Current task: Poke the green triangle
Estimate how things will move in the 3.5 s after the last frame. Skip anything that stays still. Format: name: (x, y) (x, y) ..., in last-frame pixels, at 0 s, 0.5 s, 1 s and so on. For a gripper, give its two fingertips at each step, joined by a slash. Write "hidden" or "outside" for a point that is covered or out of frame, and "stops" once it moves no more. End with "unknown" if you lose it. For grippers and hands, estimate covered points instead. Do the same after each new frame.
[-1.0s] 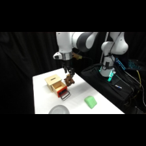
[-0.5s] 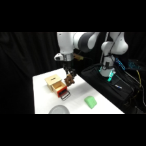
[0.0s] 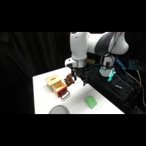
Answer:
black robot gripper: (75, 81)/(84, 86) (86, 89)/(89, 91) (91, 94)/(92, 95) (91, 98)/(92, 99) (90, 100)/(91, 101) (89, 99)/(91, 100) (86, 92)/(93, 94) (83, 84)/(94, 87)

